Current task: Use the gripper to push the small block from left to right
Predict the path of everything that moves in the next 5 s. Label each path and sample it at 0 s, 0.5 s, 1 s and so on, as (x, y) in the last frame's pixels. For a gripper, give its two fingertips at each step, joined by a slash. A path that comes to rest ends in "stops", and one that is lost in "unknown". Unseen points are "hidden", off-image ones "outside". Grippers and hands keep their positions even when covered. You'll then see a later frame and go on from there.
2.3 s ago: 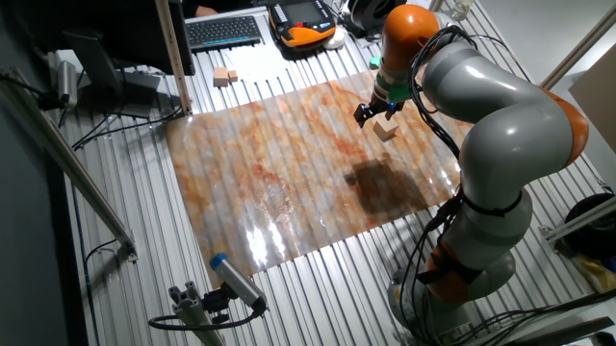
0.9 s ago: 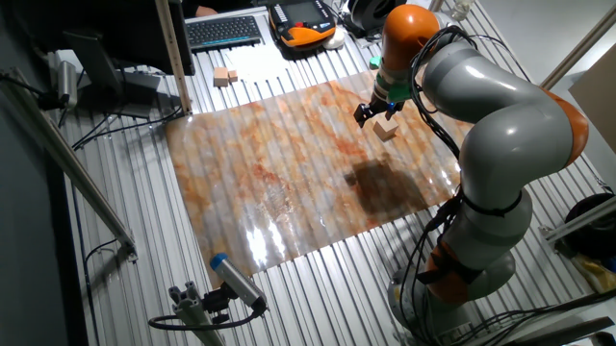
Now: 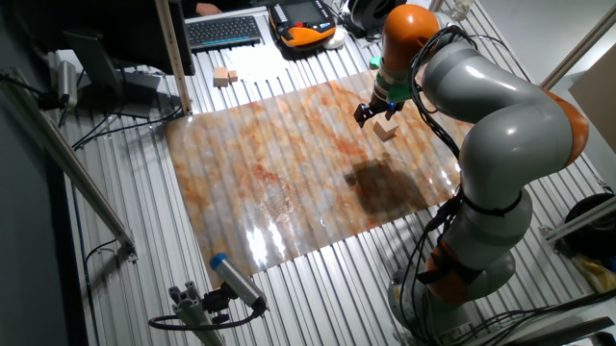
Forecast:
gripper: (361, 123)/(386, 117) (363, 123)/(383, 120) (368, 123)/(378, 122) (373, 123)/(373, 123) (373, 123)/(373, 123) (372, 123)/(372, 123) (373, 123)/(373, 123) (373, 123)/(373, 123) (373, 123)/(373, 123) (383, 108)/(383, 108) (395, 106)/(395, 106)

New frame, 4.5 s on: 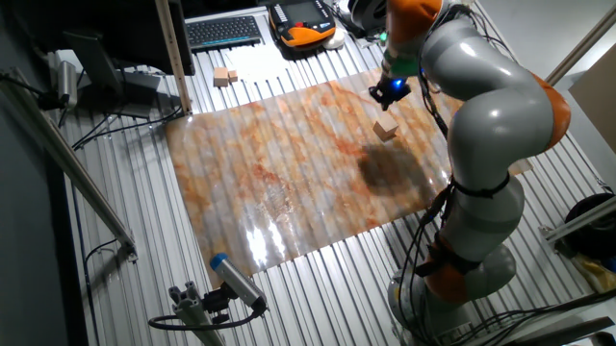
gripper: (383, 108)/(383, 108) (395, 106)/(395, 106) (406, 99)/(406, 99) (416, 96)/(416, 96) (411, 100)/(411, 100) (407, 104)/(407, 104) (402, 109)/(402, 109) stops

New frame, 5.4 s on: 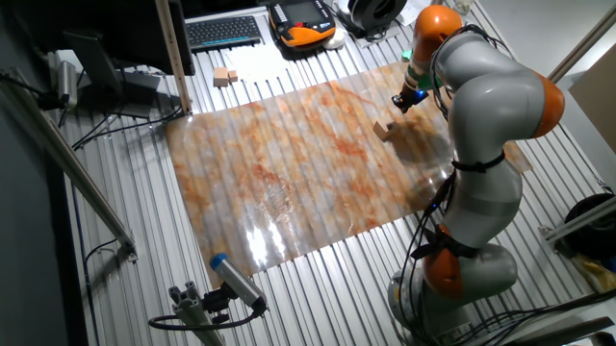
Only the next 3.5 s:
gripper: (403, 109)/(403, 109) (401, 110)/(401, 110) (398, 114)/(398, 114) (394, 117)/(394, 117) (391, 120)/(391, 120) (389, 121)/(389, 121) (386, 123)/(386, 123) (383, 124)/(383, 124)

